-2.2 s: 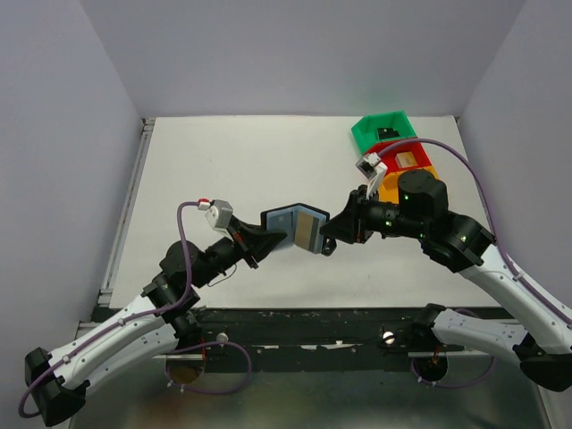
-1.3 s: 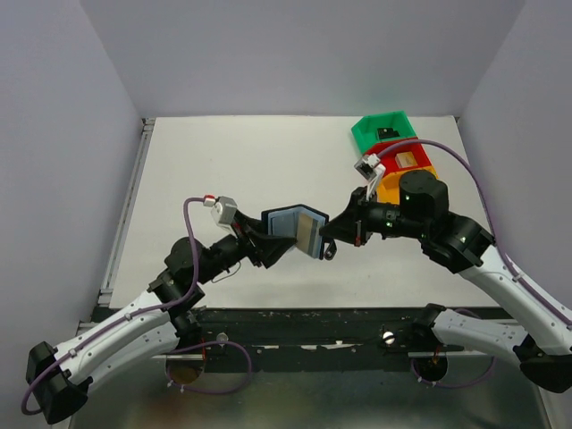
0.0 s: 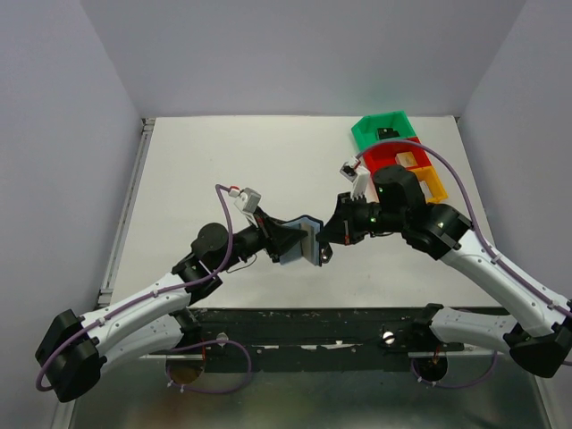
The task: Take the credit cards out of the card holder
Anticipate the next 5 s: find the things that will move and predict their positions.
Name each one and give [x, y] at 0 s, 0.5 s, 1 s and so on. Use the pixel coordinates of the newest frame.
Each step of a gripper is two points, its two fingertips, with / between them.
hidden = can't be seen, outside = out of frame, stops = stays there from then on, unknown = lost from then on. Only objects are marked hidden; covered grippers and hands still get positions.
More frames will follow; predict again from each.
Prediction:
black card holder with blue sleeves: [299, 240] [298, 241] [297, 242] [297, 241] [297, 240] [296, 240] [295, 241] [296, 241] [303, 239] [315, 238] [326, 236]
gold credit card: [307, 243] [307, 244] [306, 244] [306, 243] [305, 243] [304, 243] [300, 243] [302, 243] [312, 241] [323, 239] [329, 238]
robot's left gripper: [304, 229]/[308, 233] [304, 231]/[305, 231] [304, 232]/[304, 232] [296, 226]/[308, 238] [303, 228]/[317, 240] [305, 232]/[313, 239] [300, 230]/[309, 238] [290, 226]/[305, 237] [293, 228]/[310, 238] [303, 228]/[319, 237] [313, 228]/[328, 235]
robot's right gripper: [317, 236]/[317, 236] [315, 236]/[317, 234] [315, 234]/[316, 233] [316, 232]/[317, 232] [315, 231]/[316, 231] [315, 232]/[316, 232] [314, 232]/[315, 232] [315, 233]/[316, 233] [324, 231]/[324, 231] [337, 228]/[337, 228] [343, 225]/[344, 225]

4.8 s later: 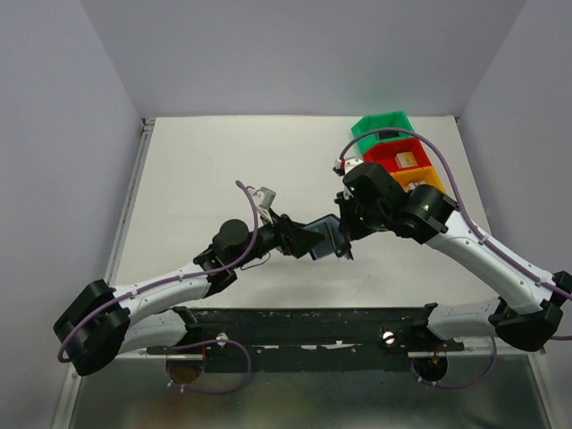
black card holder with blue sleeves: [325, 237] [328, 235] [312, 245] [304, 246] [301, 250] [295, 243] stops
gold credit card: [331, 238] [326, 239] [303, 249] [294, 250] [288, 253] [284, 245] [286, 241] [289, 238] [287, 240] stops
robot's left gripper: [309, 228]/[324, 235] [316, 227]/[329, 234] [307, 234]/[313, 239] [295, 238]/[298, 240] [291, 243]/[292, 243] [287, 231]/[287, 231] [289, 232]/[289, 232] [290, 226]/[293, 226] [275, 227]/[291, 224] [240, 224]/[266, 216] [263, 233]/[277, 227]
robot's right gripper: [342, 228]/[342, 228] [343, 226]/[344, 226] [327, 235]/[328, 235] [323, 235]/[323, 235] [319, 235]/[329, 232] [329, 234]/[341, 229] [318, 238]/[323, 236] [314, 240]/[321, 237] [314, 241]/[323, 238] [317, 233]/[333, 230] [297, 238]/[304, 238]

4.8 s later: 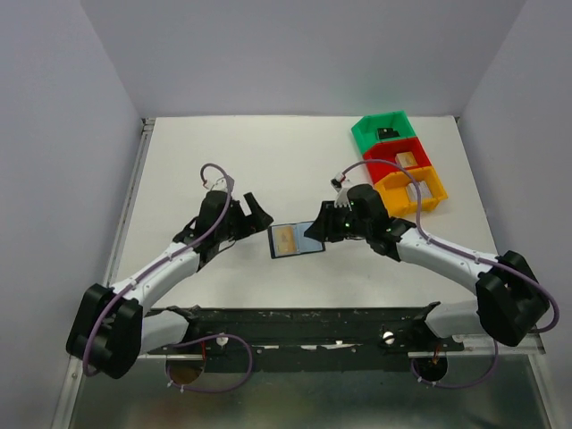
robot's left gripper: [249, 228]/[273, 218] [278, 236]/[283, 234] [278, 238]/[282, 237] [275, 240]/[277, 240] stops
robot's right gripper: [305, 233]/[312, 232] [293, 242]/[299, 242] [293, 240]/[297, 241] [293, 239]/[296, 239] [292, 238]/[296, 239] [293, 239]/[297, 239] [291, 238]/[295, 238] [291, 239]/[295, 240] [290, 239]/[293, 241] stops

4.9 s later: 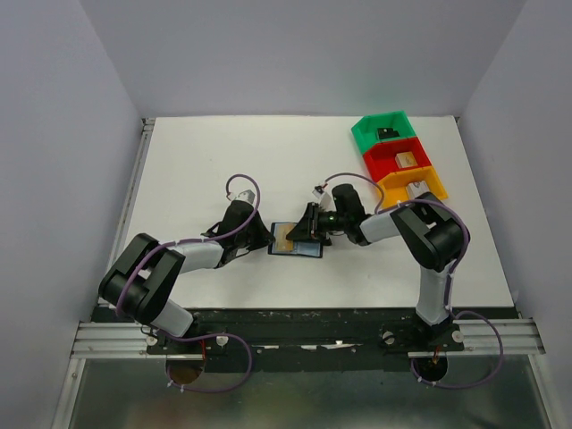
gold credit card: [286, 238] [288, 238] [290, 239] [292, 240] [295, 239] [299, 238] [303, 238] [307, 238] [309, 238] [308, 245] [307, 259]
robot's left gripper: [275, 239]/[275, 238] [279, 241]/[279, 241] [280, 242]/[281, 242] [281, 242]/[281, 242] [282, 242]/[282, 242] [282, 242]/[282, 242] [281, 242]/[281, 242] [276, 246]/[276, 246] [258, 247]/[272, 243] [269, 217]/[289, 223] [286, 233]/[292, 251]
robot's right gripper: [286, 238]/[290, 240] [285, 237]/[289, 239] [287, 239]/[291, 241] [290, 241]/[293, 243] [293, 240]/[297, 242] [297, 238]/[299, 239] [302, 238]/[304, 238] [309, 240]/[309, 240] [317, 234]/[317, 234] [308, 243]/[308, 243] [309, 263]/[309, 263]

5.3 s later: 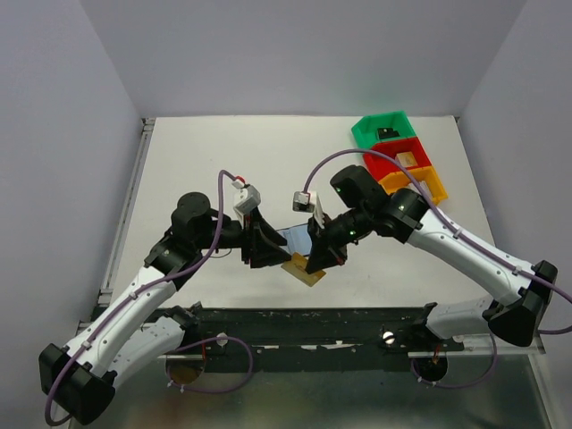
gold credit card: [304, 269] [303, 267] [303, 267] [301, 263] [294, 241] [286, 219] [287, 220] [288, 221] [293, 211] [303, 194] [317, 182]
robot's left gripper: [289, 242]/[292, 257] [291, 249]/[291, 261] [292, 256]/[292, 259] [291, 257]/[291, 257] [277, 226]/[277, 226] [271, 218]/[271, 218] [270, 219]/[270, 219] [271, 220]/[271, 220] [270, 219]/[270, 219] [263, 210]/[267, 222] [240, 216]/[253, 225]
robot's right gripper: [307, 270]/[307, 270] [306, 268]/[306, 268] [306, 268]/[306, 268] [306, 260]/[308, 253] [317, 226]/[326, 217] [309, 227]/[312, 219] [306, 226]/[308, 220] [304, 225]/[304, 223] [304, 223]/[304, 223] [310, 213]/[310, 213] [330, 182]/[330, 182]

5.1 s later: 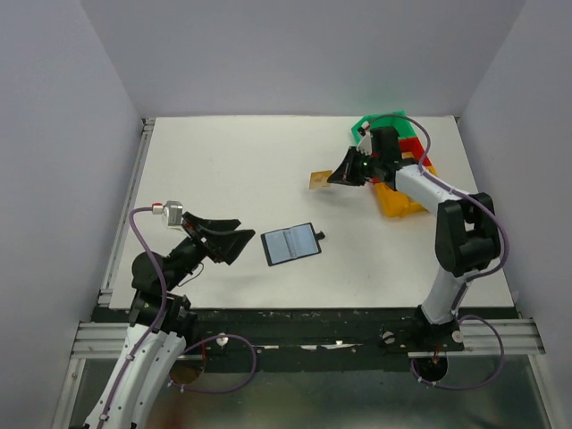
gold credit card: [321, 180] [320, 181] [323, 186] [323, 187] [320, 191] stops
robot's left gripper: [240, 219]/[253, 228] [244, 227]/[257, 233] [245, 227]/[258, 233] [246, 228]/[258, 233] [246, 228]/[259, 233] [234, 229]/[254, 221] [240, 242]/[264, 232] [243, 244]/[266, 234] [243, 244]/[266, 234] [244, 245]/[266, 235] [250, 238]/[273, 230]
robot's right gripper: [328, 180]/[328, 180] [329, 184]/[329, 184] [332, 183]/[332, 183] [332, 184]/[335, 185] [337, 187]/[343, 189] [310, 207]/[322, 204] [316, 230]/[337, 222] [316, 235]/[333, 229] [317, 236]/[330, 232] [320, 234]/[325, 232] [320, 235]/[320, 235]

